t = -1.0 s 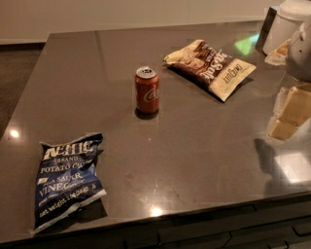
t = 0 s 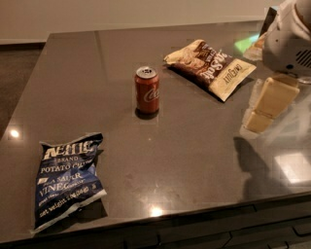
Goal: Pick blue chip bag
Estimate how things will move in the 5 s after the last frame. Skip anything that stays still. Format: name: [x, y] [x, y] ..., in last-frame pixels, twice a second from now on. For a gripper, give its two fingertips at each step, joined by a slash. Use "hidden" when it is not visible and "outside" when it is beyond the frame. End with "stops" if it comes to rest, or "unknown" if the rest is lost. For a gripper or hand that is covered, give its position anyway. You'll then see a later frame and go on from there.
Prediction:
blue chip bag: [68, 178] [68, 178] [68, 178] [68, 178] [68, 178] [68, 178] [68, 178] [68, 178] [68, 178] [65, 183] [58, 191]
robot gripper: [247, 136]/[244, 56] [210, 145]/[210, 62] [174, 154]/[176, 68] [142, 169]/[146, 83] [108, 195]/[113, 109] [102, 197]/[107, 112] [96, 199]/[100, 114] [94, 206]/[91, 124] [93, 213]/[87, 134] [87, 210]/[82, 153] [81, 200]/[79, 178]

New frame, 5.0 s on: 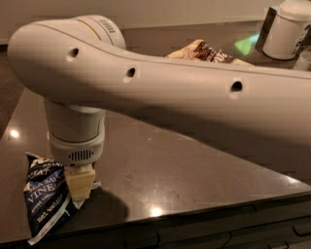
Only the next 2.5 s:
blue chip bag: [58, 191] [52, 181] [52, 167] [51, 149] [47, 136] [44, 128]
robot gripper: [81, 200]/[79, 178] [75, 183]/[73, 170] [72, 160]/[70, 151] [71, 143]/[69, 134] [67, 130]/[65, 122] [64, 122]/[62, 114]

